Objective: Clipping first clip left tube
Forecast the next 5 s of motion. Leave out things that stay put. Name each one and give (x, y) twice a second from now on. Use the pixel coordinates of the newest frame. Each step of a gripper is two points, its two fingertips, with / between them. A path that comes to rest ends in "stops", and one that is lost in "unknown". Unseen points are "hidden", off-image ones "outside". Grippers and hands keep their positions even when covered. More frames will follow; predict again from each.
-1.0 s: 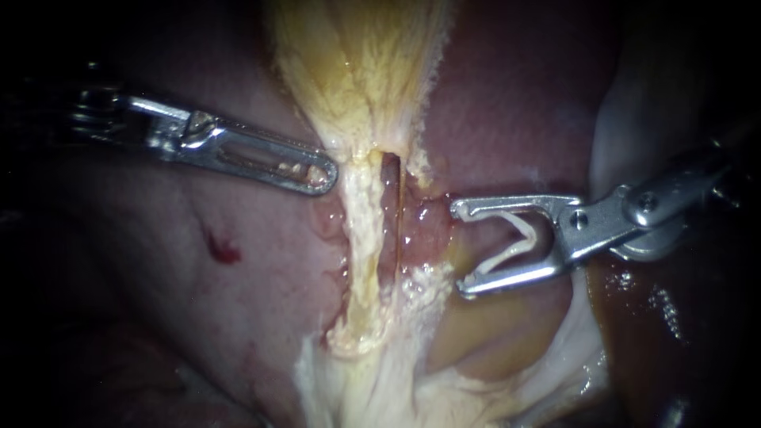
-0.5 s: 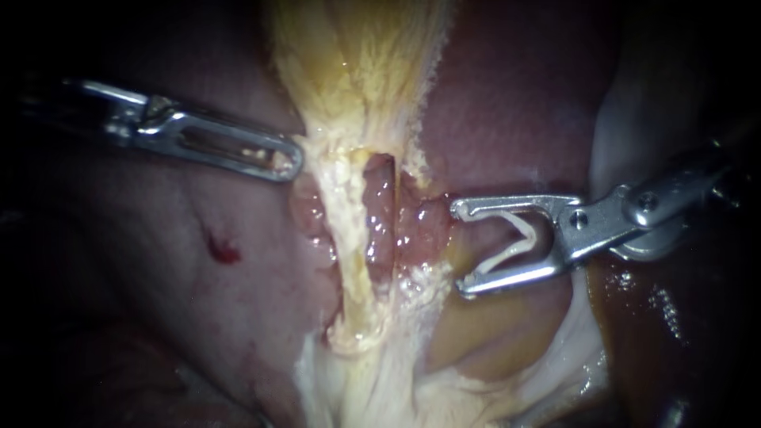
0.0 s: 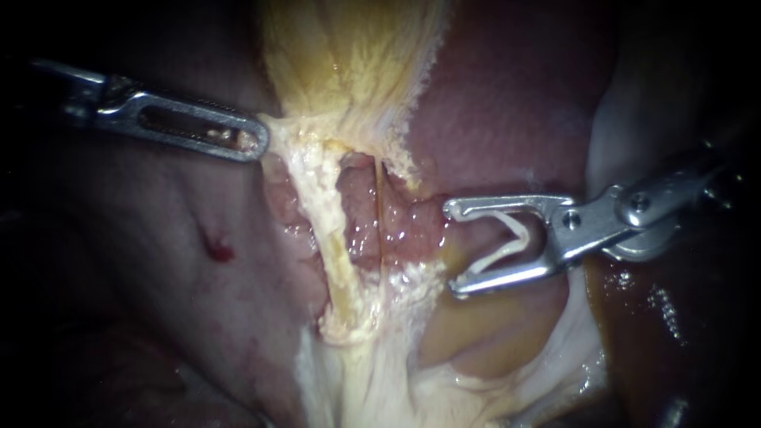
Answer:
white surgical clip: (492, 243) (417, 254) (395, 262) (384, 267) (351, 283) (348, 303) (346, 323) (350, 344) (341, 338) (335, 333) (335, 331)
thick pale cystic duct: (327, 237) (327, 237) (333, 237) (333, 237) (323, 235) (324, 241) (325, 247) (326, 260) (323, 256) (328, 255) (331, 253)
left gripper: (269, 140)/(266, 145) (270, 140)/(268, 145) (275, 143)/(272, 147) (276, 143)/(274, 147) (281, 143)/(278, 147) stops
right gripper: (445, 208)/(452, 289) (376, 225)/(377, 296) (358, 237)/(357, 301) (348, 245)/(347, 309) (321, 257)/(313, 327) (307, 280)/(312, 349) (294, 303)/(312, 371) (297, 326)/(319, 395) (287, 322)/(309, 390) (289, 332)/(295, 354) (290, 333)/(293, 346)

